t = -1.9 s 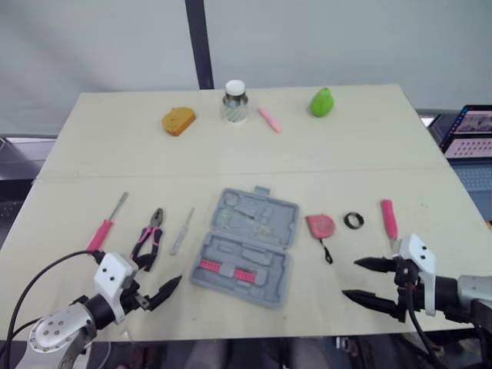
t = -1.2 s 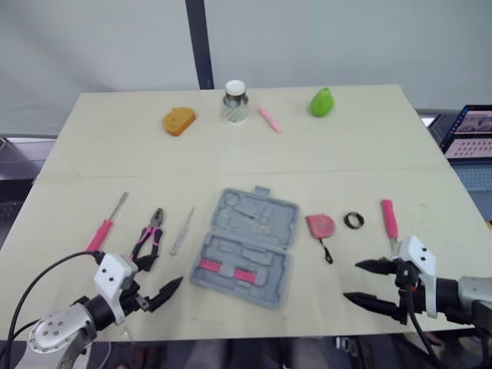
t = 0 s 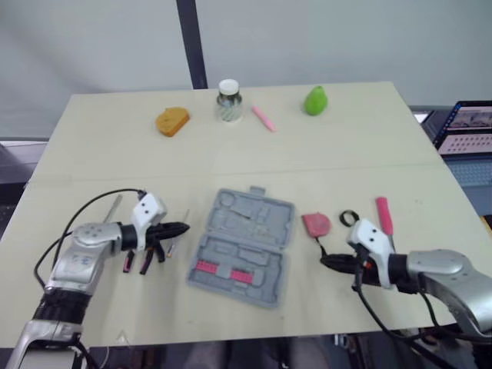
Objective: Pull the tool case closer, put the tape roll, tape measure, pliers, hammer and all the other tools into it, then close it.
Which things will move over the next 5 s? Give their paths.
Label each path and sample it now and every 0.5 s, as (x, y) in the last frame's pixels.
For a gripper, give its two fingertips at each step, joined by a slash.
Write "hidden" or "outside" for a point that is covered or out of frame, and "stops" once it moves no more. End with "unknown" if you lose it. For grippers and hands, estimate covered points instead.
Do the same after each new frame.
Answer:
grey tool case: (241, 247) (241, 247) (243, 246) (248, 251) (253, 258) (255, 272) (258, 285) (260, 295) stops
left gripper: (189, 225)/(190, 228) (201, 232)/(201, 234) (212, 227)/(212, 229) (213, 238)/(213, 241) (215, 250)/(215, 253) (215, 264)/(215, 267) (216, 278)/(216, 281) (217, 289)/(217, 291) (210, 290)/(210, 292) (190, 287)/(190, 290) (170, 284)/(171, 287)
right gripper: (320, 259)/(320, 261) (300, 256)/(300, 258) (289, 248)/(289, 251) (289, 249)/(289, 251) (290, 252)/(290, 254) (293, 264)/(293, 266) (296, 275)/(296, 278) (298, 284)/(298, 286) (305, 286)/(305, 288) (325, 286)/(325, 288) (344, 285)/(344, 288)

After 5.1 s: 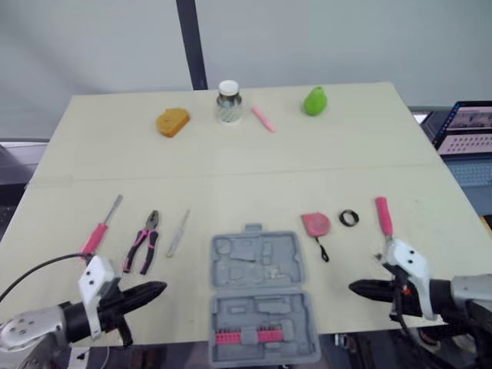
black tape roll: (349, 218) (350, 219) (350, 219) (350, 220) (348, 218) (347, 218) (347, 219) (333, 218) (278, 227) (228, 238) (215, 242)
left gripper: (166, 284)/(167, 286) (174, 275)/(181, 291) (182, 266)/(194, 297) (190, 258)/(207, 300) (196, 255)/(214, 294) (197, 257)/(217, 294) (196, 260)/(216, 297) (181, 256)/(202, 291) (153, 261)/(176, 293) (141, 268)/(164, 299) (139, 270)/(163, 302)
right gripper: (348, 285)/(348, 288) (357, 271)/(353, 284) (365, 257)/(358, 280) (369, 242)/(359, 273) (352, 224)/(346, 251) (345, 217)/(339, 241) (343, 219)/(339, 231) (330, 220)/(327, 225) (275, 229)/(273, 234) (224, 239)/(222, 244) (210, 243)/(208, 249)

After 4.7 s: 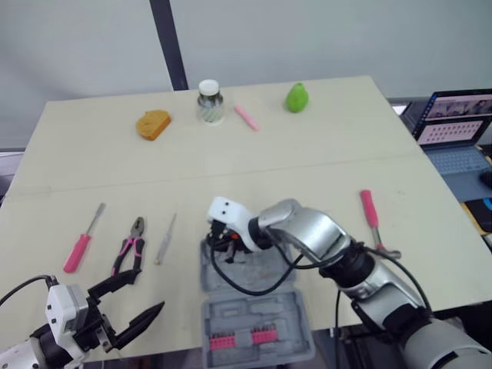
black tape roll: (216, 241) (214, 244) (212, 247) (210, 249) (210, 249) (210, 249) (210, 249) (212, 250) (214, 250) (217, 249) (220, 248)
pink tape measure: hidden hidden hidden (301, 221) (301, 221) (301, 221) (301, 221) (301, 221) hidden (308, 223) (312, 224)
left gripper: (141, 270)/(165, 301) (138, 271)/(162, 302) (134, 272)/(158, 303) (131, 273)/(156, 304) (131, 273)/(157, 304) (131, 273)/(157, 304) (131, 274)/(156, 306) (133, 273)/(158, 305) (140, 270)/(164, 302) (142, 279)/(162, 312) (148, 281)/(167, 316)
right gripper: (211, 241)/(209, 247) (209, 244)/(207, 250) (208, 247)/(205, 254) (205, 250)/(203, 257) (200, 248)/(197, 256) (198, 246)/(197, 252) (200, 247)/(198, 254) (206, 239)/(204, 248) (238, 232)/(235, 243) (325, 282)/(321, 298) (339, 282)/(327, 313)

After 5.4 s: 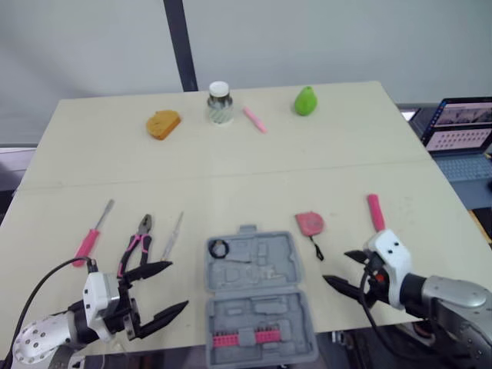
pink tape measure: (310, 224) (311, 224) (309, 224) (308, 226) (315, 239) (326, 275) (326, 292) stops
left gripper: (173, 263)/(189, 301) (178, 262)/(193, 300) (174, 263)/(191, 300) (171, 263)/(189, 300) (171, 266)/(189, 304) (180, 268)/(195, 307) (181, 272)/(195, 312) (180, 280)/(191, 324) (179, 283)/(187, 331) (177, 289)/(184, 339) (172, 294)/(178, 345)
right gripper: (344, 253)/(322, 277) (321, 244)/(304, 252) (315, 239)/(307, 245) (314, 238)/(311, 242) (325, 255)/(322, 258) (332, 296)/(329, 299) (333, 310)/(325, 318) (355, 297)/(330, 325) (367, 273)/(357, 308) (351, 278)/(352, 320) (341, 275)/(342, 314)

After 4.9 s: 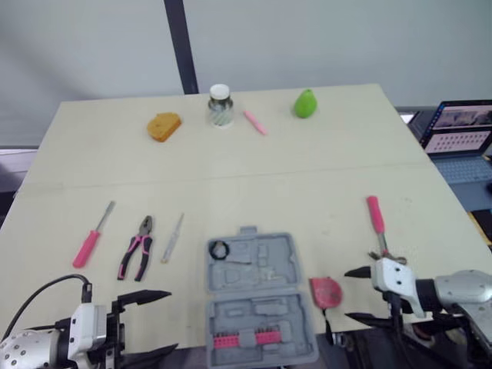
pink tape measure: (327, 293) (327, 293) (327, 293) (325, 291) (327, 259) (308, 246) (280, 246) (274, 247) stops
left gripper: (172, 294)/(178, 344) (169, 297)/(175, 348) (169, 296)/(175, 348) (166, 297)/(172, 348) (173, 286)/(180, 335) (176, 279)/(184, 325) (177, 276)/(186, 321) (175, 279)/(185, 324) stops
right gripper: (344, 275)/(344, 314) (331, 274)/(331, 311) (327, 271)/(327, 308) (324, 276)/(322, 306) (325, 244)/(325, 274) (308, 232)/(307, 260) (282, 233)/(281, 258) (276, 234)/(276, 259) (274, 233)/(274, 261) (274, 230)/(273, 259) (271, 228)/(271, 251)

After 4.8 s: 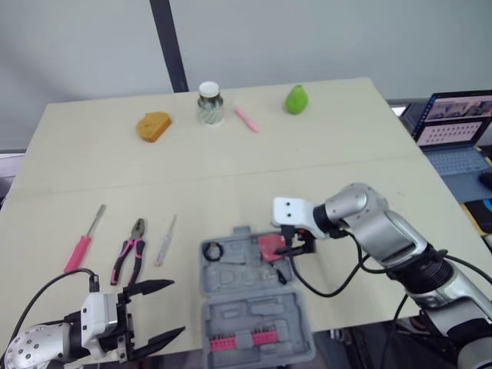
left gripper: (175, 282)/(186, 327) (175, 279)/(186, 324) (171, 278)/(182, 323) (166, 280)/(177, 325) (165, 276)/(178, 320) (166, 274)/(179, 317) (167, 274)/(179, 317) (165, 273)/(178, 317) (161, 281)/(174, 324) (155, 291)/(168, 335) (151, 300)/(164, 344)
right gripper: (274, 228)/(274, 253) (268, 228)/(267, 249) (272, 232)/(271, 248) (273, 234)/(271, 248) (273, 236)/(271, 250) (273, 237)/(272, 251) (274, 238)/(273, 253) (275, 238)/(273, 253) (287, 255)/(285, 271) (302, 279)/(301, 295) (316, 299)/(314, 317)

